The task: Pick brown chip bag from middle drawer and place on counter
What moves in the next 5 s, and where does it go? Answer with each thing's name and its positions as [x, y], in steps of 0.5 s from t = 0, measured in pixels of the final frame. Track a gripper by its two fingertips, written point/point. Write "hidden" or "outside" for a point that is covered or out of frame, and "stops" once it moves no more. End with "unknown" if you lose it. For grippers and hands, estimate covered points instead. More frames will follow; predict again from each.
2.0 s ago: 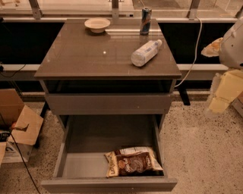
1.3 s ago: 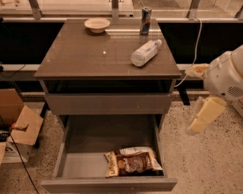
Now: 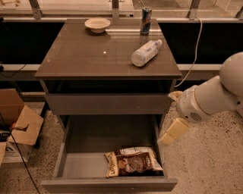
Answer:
robot gripper with yellow fingers: [160, 143]/[169, 95] [150, 149]/[162, 107] [145, 153]/[157, 115] [142, 156]/[154, 121] [137, 162]/[150, 126] [131, 166]/[145, 133] [129, 167]/[142, 139] [128, 166]/[140, 144] [128, 166]/[138, 149] [129, 164]/[134, 154] [131, 162]/[135, 154]

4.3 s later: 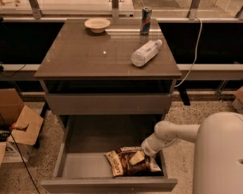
brown chip bag: [133, 161] [134, 161] [136, 157] [140, 137] [145, 120] [152, 105] [158, 90] [141, 84] [118, 72] [102, 65] [92, 57]
robot gripper with yellow fingers: [129, 164]/[135, 153] [130, 163]/[134, 155] [133, 158]/[136, 152] [139, 140]/[142, 135] [146, 124]/[149, 119] [153, 110]/[156, 104] [160, 95]/[162, 89] [144, 89]/[147, 83] [122, 79]/[125, 73] [106, 72]/[109, 66] [94, 63]/[97, 58]

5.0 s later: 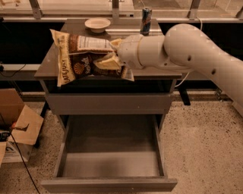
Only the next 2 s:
brown chip bag: [92, 57] [87, 51] [82, 46] [81, 45] [87, 45]
robot gripper with yellow fingers: [94, 63]/[97, 58] [88, 56]/[91, 51] [82, 50]/[85, 45] [79, 48]/[83, 43] [79, 49]/[83, 43]

